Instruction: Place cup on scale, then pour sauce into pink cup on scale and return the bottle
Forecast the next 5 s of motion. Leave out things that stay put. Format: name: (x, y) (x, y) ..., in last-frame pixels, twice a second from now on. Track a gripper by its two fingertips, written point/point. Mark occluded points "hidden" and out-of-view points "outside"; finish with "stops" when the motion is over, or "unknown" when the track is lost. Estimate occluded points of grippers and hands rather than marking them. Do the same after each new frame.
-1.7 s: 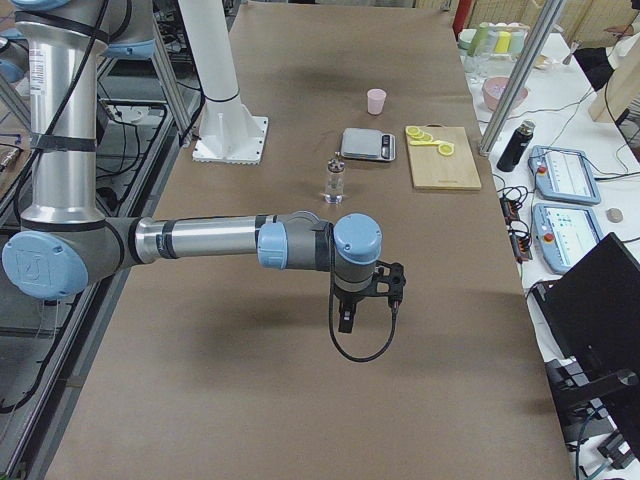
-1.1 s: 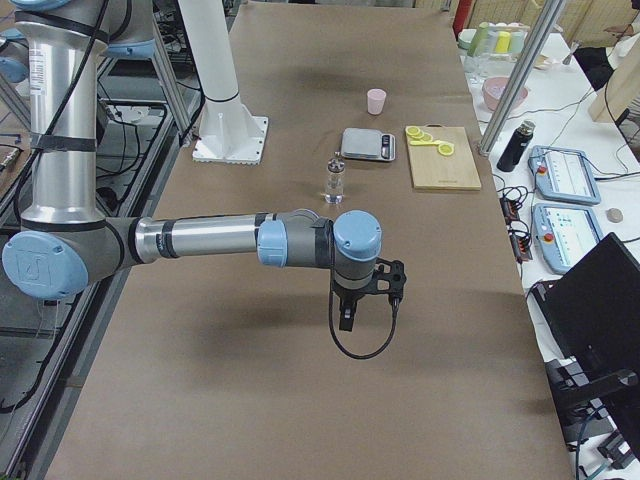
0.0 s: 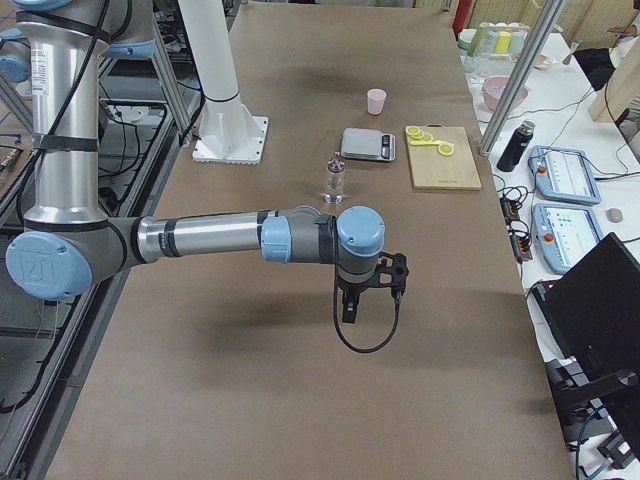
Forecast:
robot's left gripper: outside outside/(382, 3) outside/(377, 4) outside/(372, 2) outside/(373, 4) (382, 16)/(382, 26) (378, 53)/(378, 63) (380, 65)/(381, 74) (382, 76)/(383, 86) (380, 86)/(381, 95) (378, 93)/(378, 97)
robot's right gripper: (352, 281)/(349, 316) (352, 274)/(348, 309) (356, 267)/(354, 301) (359, 253)/(358, 287) (356, 242)/(355, 275) (341, 235)/(340, 268) (340, 223)/(341, 256) (345, 212)/(346, 245) (347, 211)/(348, 243) (350, 209)/(354, 240) (353, 205)/(358, 235)

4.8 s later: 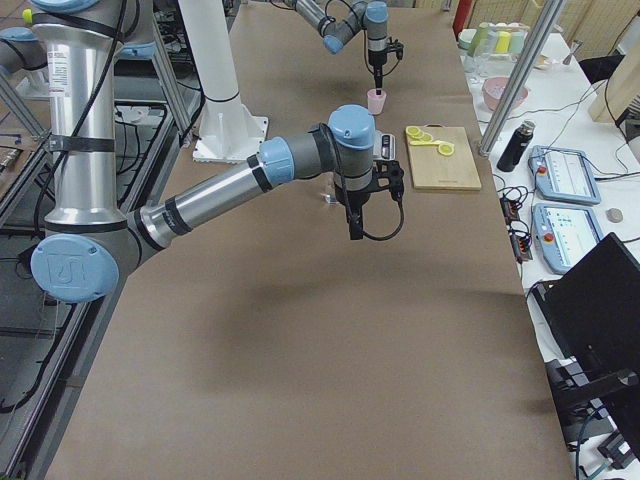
pink cup: (376, 101) (376, 101) (384, 93) (387, 90) (380, 100) (375, 113) (370, 126) (368, 132) stops
robot's left gripper: (379, 89)/(380, 97) (376, 96)/(376, 96) (386, 82)/(386, 83) (387, 83)/(387, 83) (377, 98)/(377, 98) (369, 117)/(370, 117) (366, 124)/(367, 124) (367, 118)/(373, 126) (369, 96)/(377, 107) (368, 86)/(375, 96) (368, 86)/(375, 96)
robot's right gripper: (352, 207)/(356, 238) (356, 201)/(362, 232) (364, 189)/(374, 218) (371, 173)/(383, 200) (354, 157)/(364, 182) (348, 148)/(358, 173) (348, 146)/(357, 171) (349, 143)/(360, 166) (348, 143)/(359, 165) (328, 143)/(338, 166) (313, 148)/(321, 169)

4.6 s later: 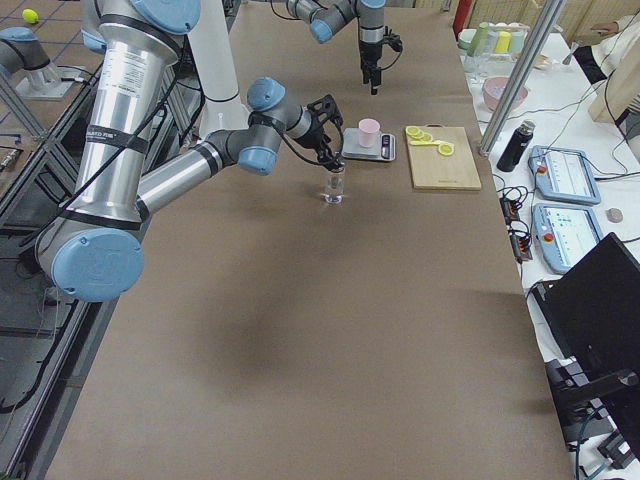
robot's right gripper: (325, 142)/(334, 165) (310, 151)/(319, 170) (305, 160)/(313, 179) (306, 171)/(314, 191) (309, 167)/(317, 185) (313, 172)/(321, 188) (322, 173)/(329, 189) (328, 172)/(335, 188) (331, 172)/(338, 188) (336, 176)/(343, 192) (337, 177)/(345, 194)

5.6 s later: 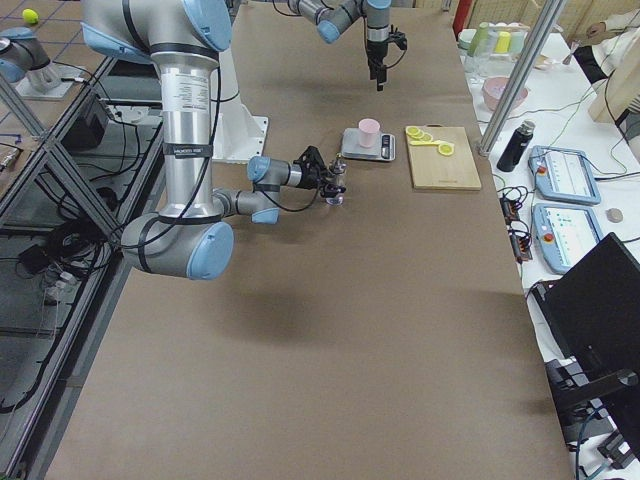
clear glass sauce bottle: (336, 181) (337, 170) (342, 159) (354, 148) (364, 142) (369, 145) (373, 149) (379, 153) (382, 152) (383, 150) (384, 147)
robot's left gripper: (375, 82)/(381, 93) (375, 82)/(381, 93) (380, 76)/(386, 87) (388, 67)/(393, 78) (396, 48)/(398, 59) (398, 27)/(396, 38) (394, 23)/(391, 34) stops
robot's right gripper: (338, 177)/(346, 192) (340, 169)/(346, 181) (343, 159)/(350, 169) (356, 154)/(364, 161) (366, 147)/(375, 149) (370, 158)/(380, 156) (375, 156)/(386, 151) (381, 160)/(391, 152) (384, 161)/(394, 149) (386, 157)/(395, 144) (388, 155)/(397, 141)

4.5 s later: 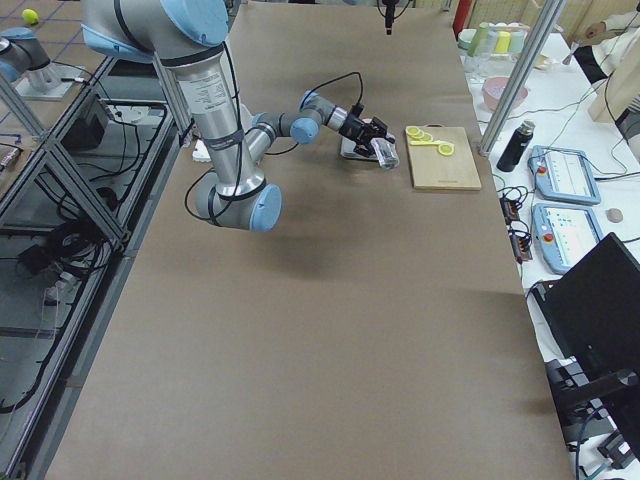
clear glass sauce bottle: (383, 150) (384, 147) (385, 144) (386, 144) (387, 146) (388, 147) (387, 159) (386, 175) (387, 188) (387, 195) (386, 199)
robot's right gripper: (386, 157)/(395, 144) (388, 155)/(397, 141) (389, 153)/(398, 139) (390, 150)/(399, 136) (388, 150)/(398, 141) (390, 150)/(400, 147) (390, 164)/(399, 169) (390, 173)/(397, 186) (391, 186)/(398, 199) (391, 193)/(396, 207) (390, 198)/(396, 212)

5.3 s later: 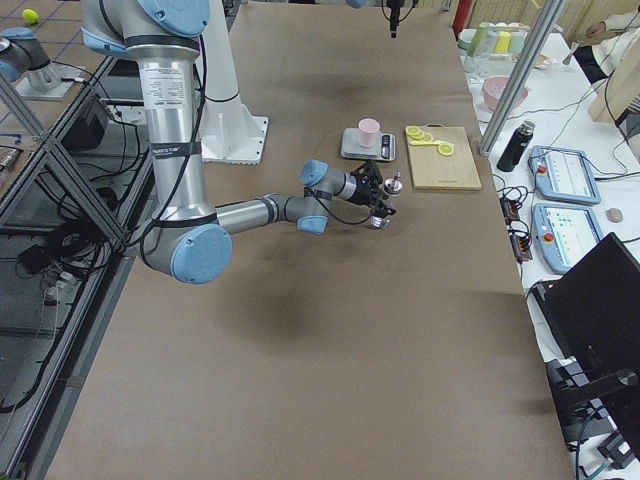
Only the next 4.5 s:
robot's left gripper: (397, 29)/(395, 40) (398, 30)/(395, 41) (398, 30)/(395, 41) (398, 30)/(396, 41) (399, 31)/(396, 42) (399, 31)/(396, 42) (399, 31)/(396, 42) (401, 31)/(399, 43) (402, 31)/(399, 43) (403, 5)/(402, 17)
robot's right gripper: (389, 200)/(395, 214) (389, 204)/(394, 218) (389, 204)/(395, 217) (390, 202)/(395, 216) (388, 198)/(396, 216) (381, 196)/(389, 216) (366, 192)/(374, 213) (360, 177)/(368, 201) (381, 187)/(391, 214) (390, 254)/(398, 287)

